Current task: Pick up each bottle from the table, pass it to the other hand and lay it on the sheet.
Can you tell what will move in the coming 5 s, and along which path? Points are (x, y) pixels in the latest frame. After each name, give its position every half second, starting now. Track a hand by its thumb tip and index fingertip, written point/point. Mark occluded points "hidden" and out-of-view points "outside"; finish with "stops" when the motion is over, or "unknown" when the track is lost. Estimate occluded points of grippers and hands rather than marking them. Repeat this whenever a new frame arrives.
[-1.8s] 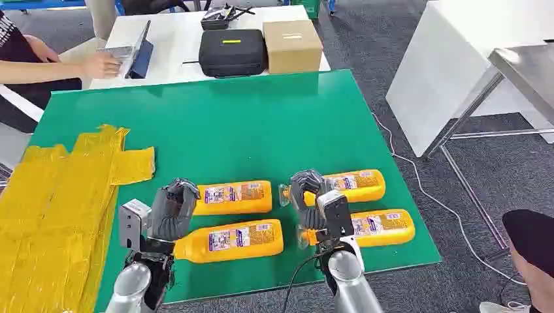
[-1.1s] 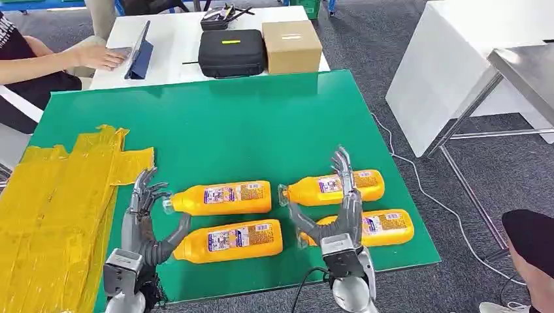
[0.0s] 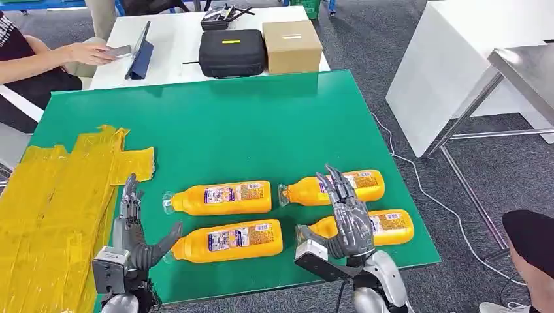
left robot hand: (180, 223)/(134, 175) (184, 223)/(139, 175) (189, 223)/(147, 175) (193, 223)/(154, 175) (195, 224)/(155, 176) (198, 224)/(158, 178) (201, 223)/(163, 179) (202, 222)/(166, 177) (204, 220)/(169, 176) (204, 221)/(168, 177) (203, 224)/(168, 181)
right robot hand: (300, 227)/(317, 175) (321, 248)/(325, 193) (340, 256)/(344, 204) (358, 260)/(364, 210) (364, 252)/(372, 202) (358, 250)/(366, 204) (357, 249)/(364, 205) (361, 250)/(365, 210) (364, 252)/(366, 215) (364, 252)/(367, 216) (362, 248)/(365, 212)
person's right hand: (104, 45)/(117, 56) (105, 45)/(118, 56) (105, 47)/(119, 57) (106, 49)/(119, 58) (106, 49)/(119, 58) (106, 48)/(119, 57) (107, 48)/(121, 55) (111, 46)/(125, 53) (114, 44)/(129, 51) (113, 55)/(123, 63) (116, 62)/(126, 70)

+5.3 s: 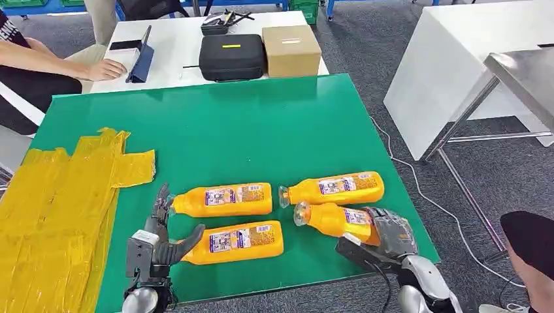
orange detergent bottle: (352, 224) (350, 211) (346, 200) (336, 192) (319, 186) (293, 167) (265, 169) (243, 179) (229, 186) (228, 186) (223, 184)
left robot hand: (203, 226)/(167, 184) (201, 229)/(166, 187) (200, 229)/(164, 187) (203, 223)/(169, 174) (225, 220)/(208, 155) (253, 210)/(243, 137) (258, 204)/(240, 140) (245, 204)/(229, 134) (238, 203)/(224, 131) (238, 203)/(222, 139) (233, 197)/(217, 146)
right robot hand: (359, 244)/(364, 208) (350, 233)/(359, 197) (340, 222)/(354, 186) (327, 212)/(346, 178) (308, 205)/(330, 170) (283, 186)/(306, 151) (254, 188)/(281, 157) (234, 210)/(262, 174) (222, 224)/(250, 184) (222, 224)/(249, 183) (220, 219)/(241, 172)

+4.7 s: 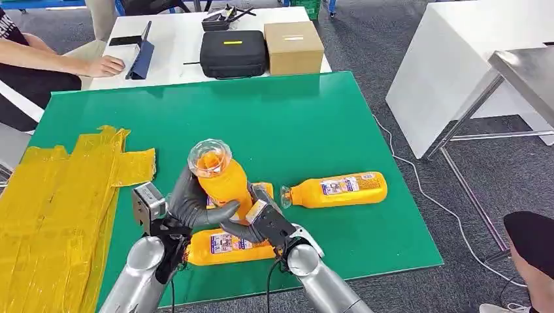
orange detergent bottle: (228, 187) (220, 182) (178, 171) (137, 160) (98, 159) (62, 165) (54, 171) (64, 171) (69, 175) (80, 186) (84, 187)
left robot hand: (238, 203)/(221, 144) (230, 194)/(214, 147) (201, 182)/(186, 137) (173, 170)/(158, 128) (138, 169)/(129, 127) (99, 176)/(99, 132) (89, 183)/(94, 142) (95, 188)/(99, 149) (99, 195)/(100, 157) (105, 205)/(110, 163) (109, 208)/(115, 163)
right robot hand: (222, 224)/(248, 182) (219, 216)/(236, 164) (230, 213)/(253, 156) (241, 209)/(269, 148) (247, 208)/(276, 146) (250, 208)/(276, 148) (252, 212)/(277, 154) (255, 215)/(280, 158) (255, 213)/(280, 156) stops
person's left hand: (48, 56)/(60, 61) (48, 56)/(60, 61) (48, 56)/(60, 61) (48, 56)/(60, 61) (50, 61)/(63, 63) (53, 69)/(67, 67) outside outside (45, 72)/(57, 69) (47, 57)/(61, 57) (47, 53)/(61, 54)

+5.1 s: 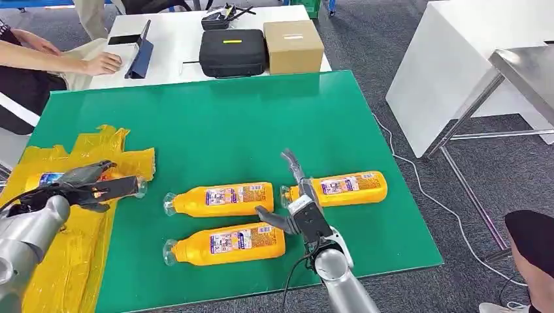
orange detergent bottle: (336, 190) (336, 190) (336, 190) (336, 190) (334, 187) (330, 181) (324, 176) (324, 178) (322, 172) (318, 151) (297, 141)
left robot hand: (109, 208)/(115, 163) (102, 162)/(92, 106) (139, 166)/(119, 107) (174, 187)/(152, 129) (180, 192)/(158, 133) (179, 193)/(158, 135) (177, 195)/(155, 137) (176, 194)/(152, 136) (175, 196)/(153, 139) (178, 197)/(156, 139) (191, 195)/(170, 136)
right robot hand: (257, 208)/(282, 154) (271, 207)/(296, 154) (290, 198)/(314, 145) (317, 188)/(334, 142) (337, 181)/(345, 143) (340, 182)/(343, 146) (341, 189)/(342, 152) (348, 194)/(346, 162) (347, 192)/(348, 161) (336, 182)/(343, 145) (306, 180)/(319, 139)
person's right hand: (112, 55)/(122, 61) (110, 56)/(121, 61) (112, 57)/(122, 62) (113, 57)/(124, 62) (85, 45)/(95, 49) outside outside outside outside outside outside
person's left hand: (47, 53)/(61, 54) (46, 53)/(60, 54) (44, 52)/(57, 54) (42, 52)/(55, 54) (44, 53)/(56, 56) (48, 62)/(60, 67) (51, 67)/(63, 71) (54, 70)/(64, 73) (54, 71)/(65, 75) (51, 68)/(62, 73) (50, 67)/(61, 71)

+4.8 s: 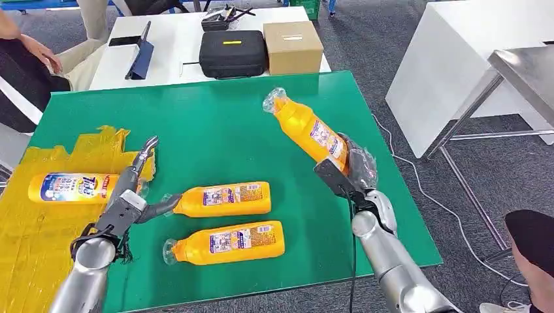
orange detergent bottle: (316, 138) (267, 145) (226, 151) (218, 157) (223, 164) (229, 167) (233, 169) (229, 173) (224, 169) (212, 169) (192, 165)
left robot hand: (179, 198)/(158, 138) (208, 191)/(188, 134) (230, 185)/(212, 130) (230, 187)/(212, 129) (229, 186)/(221, 120) (234, 190)/(224, 125) (239, 192)/(226, 130) (241, 189)/(223, 130) (239, 186)/(233, 121) (226, 182)/(219, 127) (208, 176)/(199, 129)
right robot hand: (329, 176)/(339, 135) (272, 187)/(289, 146) (225, 196)/(248, 156) (220, 201)/(242, 160) (221, 204)/(245, 165) (221, 209)/(247, 171) (219, 214)/(248, 177) (216, 219)/(244, 181) (218, 216)/(244, 179) (218, 217)/(233, 172) (222, 217)/(230, 165)
person's right hand: outside outside outside outside (96, 41)/(106, 47) (103, 49)/(113, 54) (109, 55)/(119, 61) (109, 55)/(119, 61) (109, 55)/(119, 61) outside outside
person's left hand: (50, 67)/(61, 71) (50, 67)/(61, 71) (50, 67)/(61, 71) (50, 65)/(61, 70) (47, 60)/(58, 67) (46, 57)/(57, 63) (44, 54)/(55, 60) (44, 54)/(55, 60) (44, 54)/(55, 60) (47, 60)/(58, 65) (49, 64)/(60, 69)

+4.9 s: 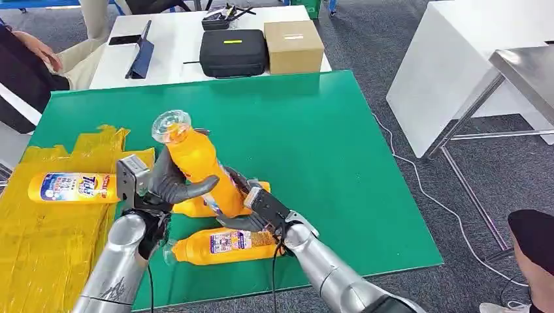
orange detergent bottle: (203, 169) (149, 150) (106, 139) (78, 140) (54, 143) (51, 154) (82, 167) (105, 170) (111, 170) (113, 150) (113, 131)
left robot hand: (216, 179)/(209, 132) (172, 162)/(159, 113) (132, 152)/(122, 105) (100, 154)/(102, 112) (71, 158)/(82, 121) (66, 171)/(74, 135) (99, 192)/(113, 152) (121, 196)/(143, 154) (128, 193)/(147, 150) (120, 174)/(135, 126) (111, 156)/(121, 103)
right robot hand: (217, 218)/(223, 167) (242, 213)/(255, 156) (258, 211)/(277, 150) (263, 214)/(283, 154) (267, 216)/(288, 157) (266, 213)/(288, 156) (262, 209)/(283, 152) (261, 209)/(281, 152) (261, 210)/(282, 154) (264, 214)/(286, 159) (267, 217)/(289, 163)

